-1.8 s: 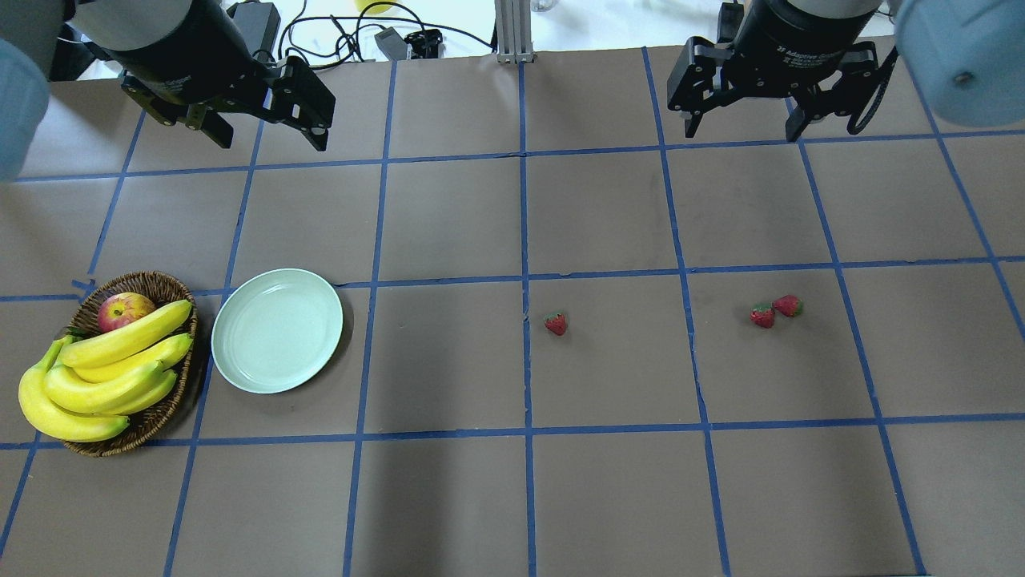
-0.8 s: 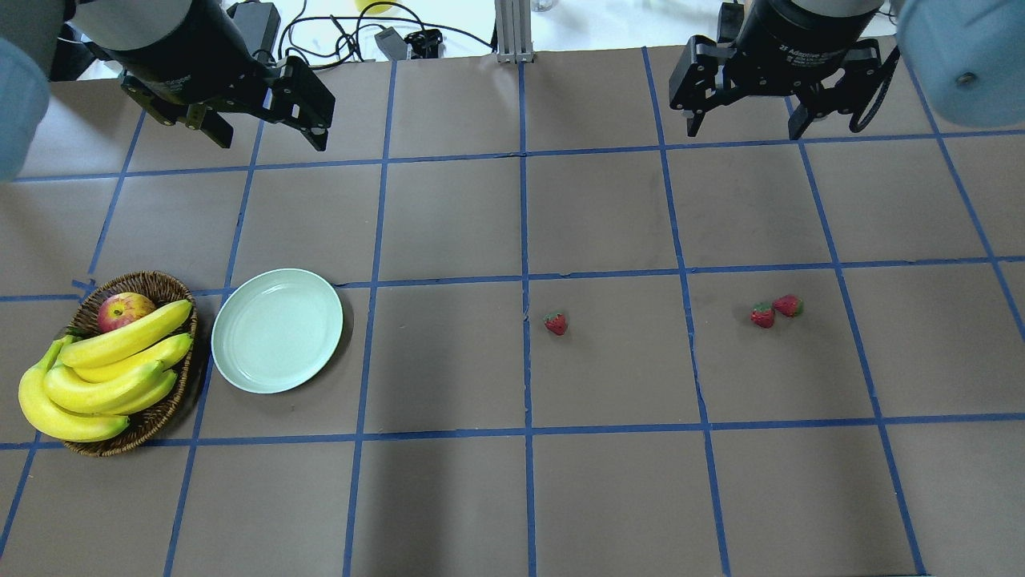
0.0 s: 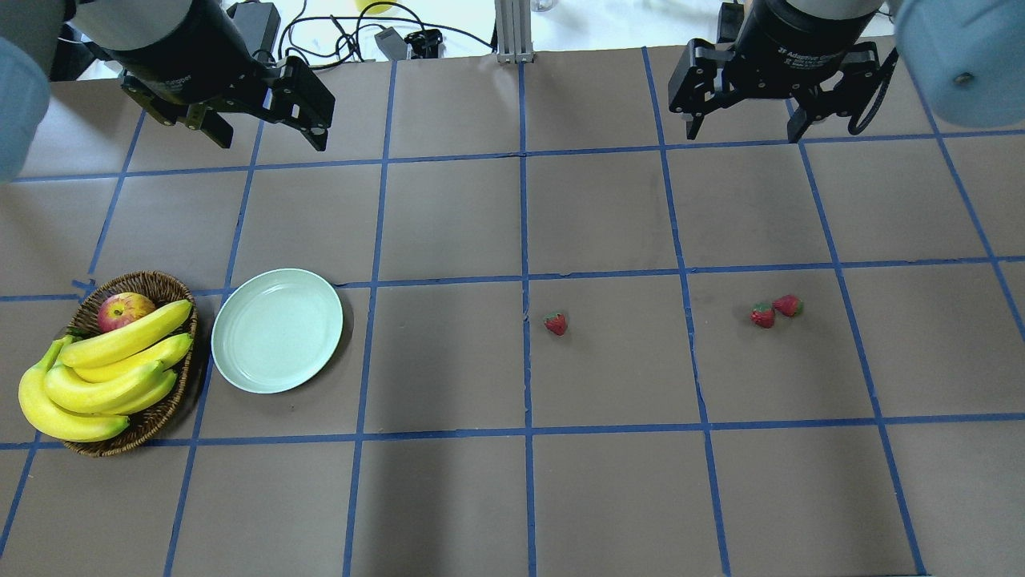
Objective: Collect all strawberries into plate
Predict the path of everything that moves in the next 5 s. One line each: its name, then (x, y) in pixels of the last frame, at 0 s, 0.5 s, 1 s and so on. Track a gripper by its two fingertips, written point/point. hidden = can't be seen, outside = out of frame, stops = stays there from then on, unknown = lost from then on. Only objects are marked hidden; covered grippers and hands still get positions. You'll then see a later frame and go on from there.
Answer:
red strawberry: (556, 324) (556, 324) (556, 324) (556, 324) (556, 324) (556, 324) (556, 324) (534, 311) (501, 309) (474, 318) (469, 321)
robot's right gripper: (693, 132)/(786, 136) (695, 144)/(788, 146) (629, 174)/(707, 168) (550, 254)/(613, 246) (539, 317)/(594, 311) (532, 331)/(581, 325) (540, 331)/(571, 328) (529, 317)/(548, 316) (485, 314)/(504, 316) (460, 324)/(480, 326) (457, 325)/(478, 327)

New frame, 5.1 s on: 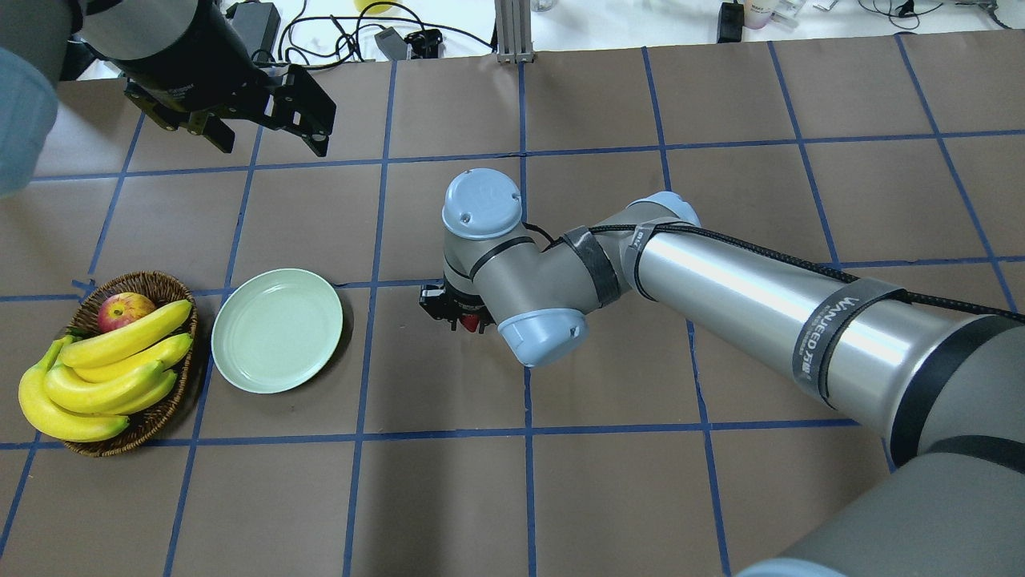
robot's left gripper: (235, 146)/(322, 148) (235, 146)/(322, 148) (233, 145)/(319, 146) (242, 144)/(325, 141) (289, 202)/(364, 187) (370, 244)/(431, 209) (412, 283)/(458, 240) (422, 313)/(466, 274) (429, 341)/(469, 302) (438, 347)/(473, 314) (446, 344)/(471, 322)
robot's right gripper: (457, 325)/(479, 327) (442, 312)/(499, 317) (539, 269)/(600, 267) (665, 272)/(728, 268) (716, 307)/(777, 304) (717, 322)/(773, 318) (720, 319)/(770, 315) (724, 314)/(774, 309) (733, 315)/(782, 310) (742, 320)/(776, 316) (750, 316)/(770, 314)

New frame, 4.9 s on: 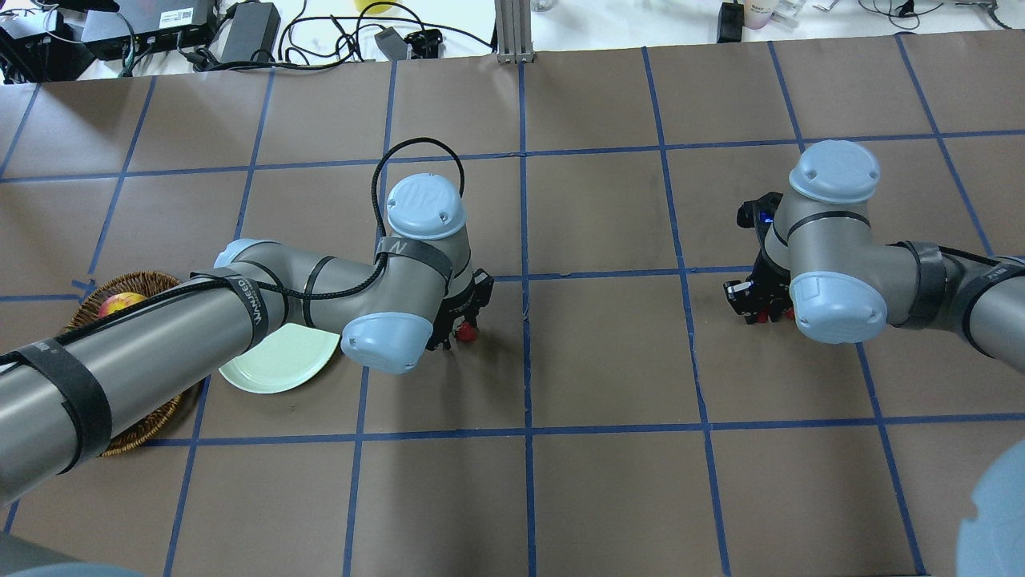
red strawberry: (466, 332) (464, 334) (455, 324) (388, 288) (344, 285) (320, 301) (296, 317) (299, 327) stops
red strawberry: (762, 313) (713, 300) (635, 302) (541, 308) (499, 311) (484, 313) (469, 315) stops
robot's left gripper: (443, 346)/(474, 319) (449, 343)/(468, 328) (446, 332)/(462, 321) (385, 288)/(403, 280) (299, 268)/(319, 266) (258, 302)/(276, 302) (245, 312)/(282, 312) (270, 277)/(327, 281) (360, 268)/(416, 269) (419, 289)/(475, 288) (449, 313)/(496, 311)
robot's right gripper: (750, 318)/(770, 316) (725, 306)/(745, 304) (619, 306)/(639, 309) (525, 316)/(545, 321) (454, 314)/(473, 319) (444, 309)/(488, 319) (524, 259)/(585, 265) (672, 221)/(734, 220) (764, 266)/(818, 260) (763, 310)/(810, 305) (779, 313)/(800, 310)

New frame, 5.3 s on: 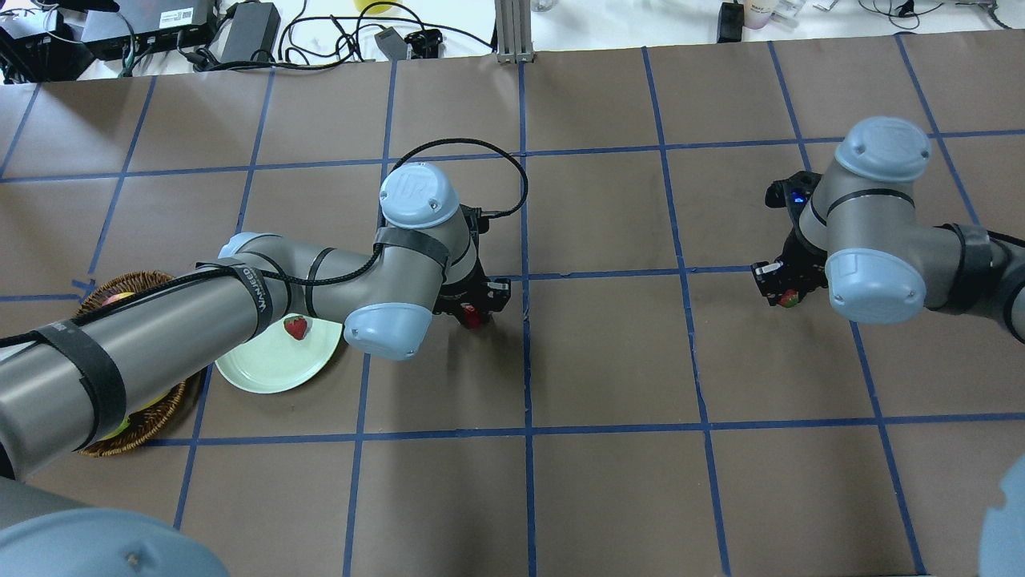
red strawberry: (471, 316) (409, 294) (348, 272) (301, 275) (269, 304) (241, 341) (248, 355) (256, 369) stops
red strawberry: (786, 297) (665, 300) (543, 303) (472, 310) (455, 321) (461, 321) (461, 321) (461, 321) (462, 321) (457, 319) (395, 300)
robot's left gripper: (460, 317)/(491, 315) (458, 306)/(478, 305) (365, 267)/(386, 267) (293, 282)/(312, 283) (273, 303)/(291, 305) (252, 293)/(299, 299) (340, 281)/(398, 278) (416, 308)/(471, 297) (437, 328)/(485, 316) (451, 328)/(478, 320) (443, 312)/(462, 307)
robot's right gripper: (771, 301)/(791, 298) (647, 286)/(667, 287) (515, 296)/(535, 301) (457, 315)/(478, 320) (452, 295)/(509, 305) (535, 194)/(601, 204) (674, 122)/(753, 126) (721, 147)/(807, 147) (727, 142)/(815, 142) (729, 130)/(819, 130) (729, 117)/(820, 117)

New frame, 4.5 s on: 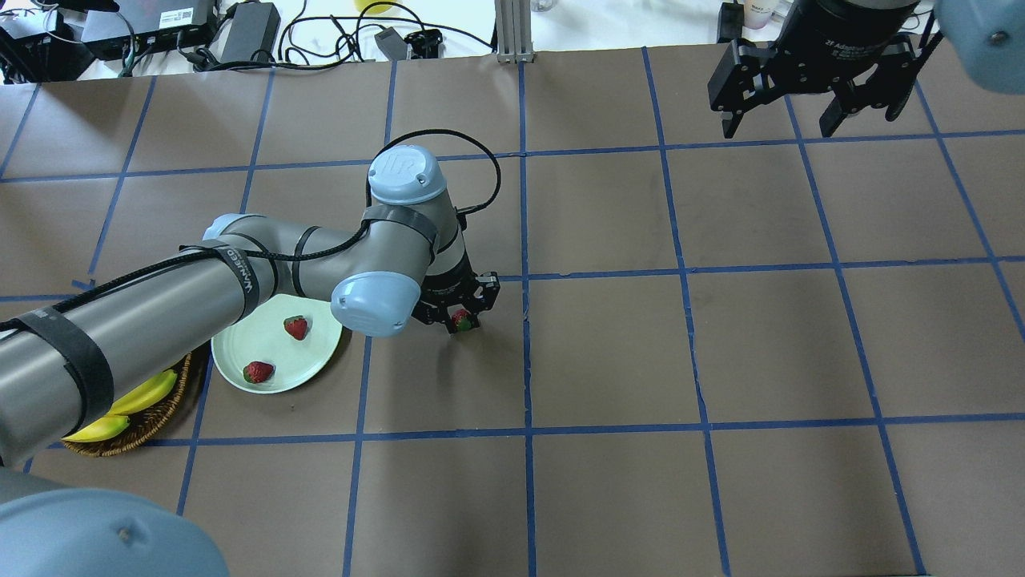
red strawberry: (463, 321) (401, 301) (339, 282) (296, 287) (273, 316) (250, 346) (239, 356) stops
robot's left gripper: (449, 328)/(479, 320) (447, 314)/(466, 309) (365, 287)/(386, 284) (260, 288)/(281, 288) (245, 315)/(265, 315) (246, 325)/(273, 325) (234, 276)/(293, 279) (265, 190)/(340, 193) (242, 144)/(332, 145) (189, 132)/(281, 128) (176, 133)/(271, 127)

